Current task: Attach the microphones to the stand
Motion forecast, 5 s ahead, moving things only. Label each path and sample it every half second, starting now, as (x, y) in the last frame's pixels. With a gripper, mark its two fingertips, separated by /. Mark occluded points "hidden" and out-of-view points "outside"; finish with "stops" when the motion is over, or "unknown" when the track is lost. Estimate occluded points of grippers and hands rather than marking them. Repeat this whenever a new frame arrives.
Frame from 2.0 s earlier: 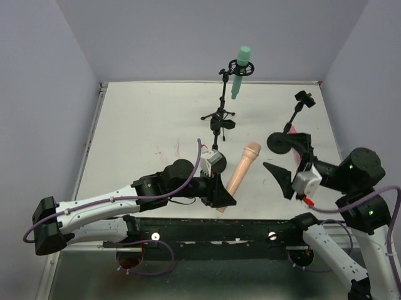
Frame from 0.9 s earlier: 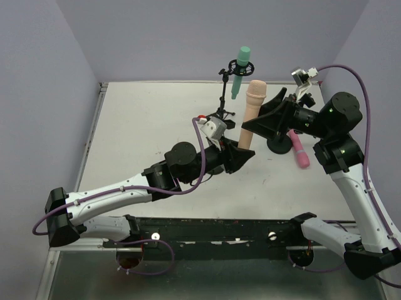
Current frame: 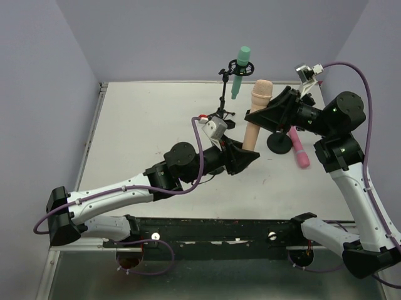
peach microphone: (256, 117) (258, 119) (255, 121) (251, 123) (248, 122) (244, 122) (238, 122) (231, 122) stops
robot's left gripper: (253, 147)/(259, 152) (200, 131)/(213, 152) (191, 131)/(202, 152) (201, 121)/(209, 144) (215, 110)/(218, 131) (217, 113)/(219, 130) (217, 119)/(218, 125) (215, 121)/(216, 127) (215, 122)/(217, 128) stops
robot's right gripper: (246, 116)/(246, 112) (247, 118)/(249, 109) (246, 120)/(248, 112) (242, 125)/(243, 116) (240, 124)/(240, 115) (237, 123)/(238, 115) (233, 117)/(233, 109) (223, 123)/(222, 114) stops

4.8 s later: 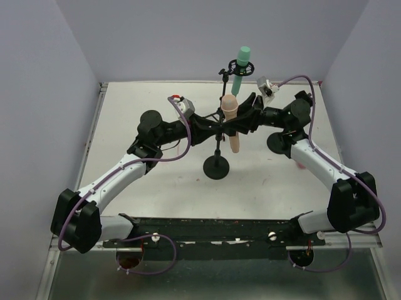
robot's left gripper: (216, 124)/(219, 130) (214, 124)/(219, 133) (213, 124)/(221, 138) (210, 125)/(219, 141) (208, 128)/(216, 145) (206, 128)/(214, 146) (211, 126)/(219, 146) (219, 124)/(226, 143) (222, 125)/(227, 137) (225, 130)/(227, 134) (225, 130)/(227, 135)
robot's right gripper: (222, 123)/(222, 116) (223, 124)/(223, 116) (223, 126)/(224, 115) (224, 126)/(227, 110) (230, 128)/(233, 111) (236, 133)/(239, 114) (237, 143)/(239, 124) (234, 144)/(236, 128) (232, 142)/(234, 129) (232, 140)/(233, 132) (231, 141)/(232, 133)

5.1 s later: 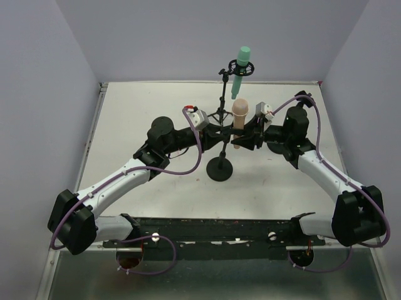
peach microphone: (239, 123) (241, 123) (240, 124) (240, 124) (234, 122) (224, 115) (210, 97) (196, 80) (191, 68) stops
black round-base microphone stand: (222, 155) (223, 156) (223, 156) (223, 156) (219, 155) (212, 150) (202, 133) (192, 117) (186, 106) stops
robot's left gripper: (225, 130)/(227, 135) (220, 124)/(230, 144) (209, 144)/(219, 163) (222, 140)/(231, 156) (229, 145)/(229, 145) (205, 129)/(205, 129) (191, 87)/(191, 87) (188, 91)/(189, 91) (179, 95)/(191, 100) (155, 106)/(175, 111) (155, 133)/(173, 143)
robot's right gripper: (231, 141)/(232, 133) (230, 144)/(233, 129) (236, 146)/(242, 125) (242, 145)/(247, 124) (242, 146)/(247, 125) (242, 146)/(247, 125) (242, 147)/(247, 126) (242, 149)/(246, 128) (242, 149)/(246, 128) (248, 142)/(252, 120) (292, 100)/(316, 91)

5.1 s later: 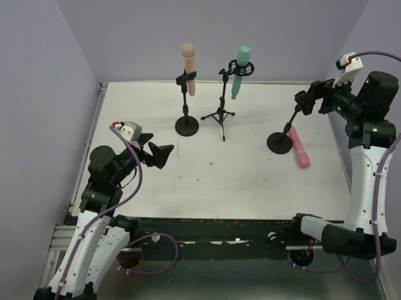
black round-base microphone stand: (289, 124) (289, 124) (289, 124) (288, 124) (275, 132) (255, 151) (252, 166) (251, 173) stops
robot's left gripper: (154, 134)/(173, 144) (153, 135)/(172, 146) (154, 135)/(173, 146) (154, 135)/(173, 146) (154, 135)/(173, 146) (155, 136)/(174, 146) (157, 137)/(175, 147) (158, 137)/(176, 148) (182, 150)/(192, 170) (222, 164)/(230, 186) (248, 161)/(258, 179)
robot's right gripper: (296, 97)/(319, 90) (297, 101)/(319, 89) (295, 104)/(313, 89) (291, 102)/(303, 90) (290, 101)/(297, 93) (259, 123)/(262, 113) (256, 142)/(258, 127) (258, 161)/(259, 134) (274, 142)/(283, 116) (278, 132)/(296, 130) (282, 127)/(300, 125)

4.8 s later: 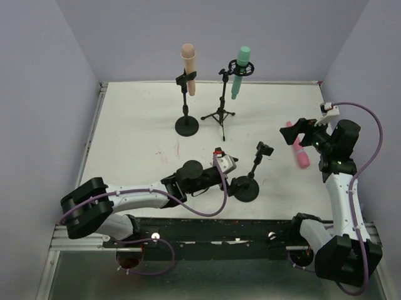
black round-base microphone stand: (251, 173) (251, 173) (239, 161) (233, 155) stops
pink microphone: (298, 146) (298, 146) (298, 146) (298, 146) (298, 146) (298, 146) (298, 146) (299, 146) (300, 145) (299, 129) (300, 107)
robot's left gripper: (239, 160)/(249, 180) (252, 160)/(261, 172) (254, 160)/(255, 161) (239, 146)/(240, 147) (227, 139)/(234, 155) (186, 145)/(201, 161) (171, 156)/(187, 173) (170, 156)/(187, 173) (170, 157)/(187, 173) (177, 159)/(191, 178) (222, 144)/(229, 165)
robot's right gripper: (282, 128)/(300, 127) (282, 126)/(300, 125) (282, 126)/(300, 125) (281, 128)/(299, 126) (279, 130)/(297, 127) (286, 134)/(306, 136) (292, 140)/(309, 138) (291, 142)/(305, 140) (291, 141)/(301, 139) (289, 132)/(296, 132) (293, 92)/(299, 91)

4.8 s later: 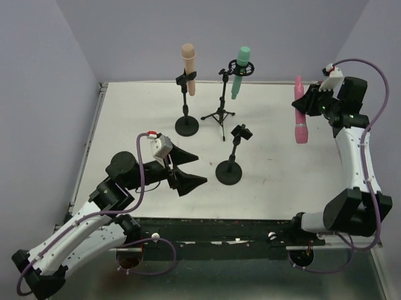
pink microphone: (301, 110) (299, 103) (297, 99) (292, 104) (283, 110) (249, 120) (206, 149) (203, 184) (209, 203) (213, 208) (214, 209)
robot's left gripper: (200, 158)/(208, 178) (258, 122)/(269, 138) (282, 111)/(300, 121) (292, 114)/(304, 121) (294, 116)/(301, 120) (252, 130)/(256, 136) (204, 150)/(206, 155) (199, 195)/(201, 196) (209, 215)/(211, 214) (213, 214)/(216, 213) (214, 215)/(216, 214)
robot's right gripper: (294, 103)/(301, 103) (291, 89)/(295, 89) (292, 88)/(294, 87) (290, 92)/(292, 91) (289, 97)/(291, 94) (286, 118)/(292, 98) (285, 114)/(297, 89) (269, 158)/(271, 127) (253, 194)/(242, 165) (239, 211)/(222, 187) (231, 207)/(221, 192)

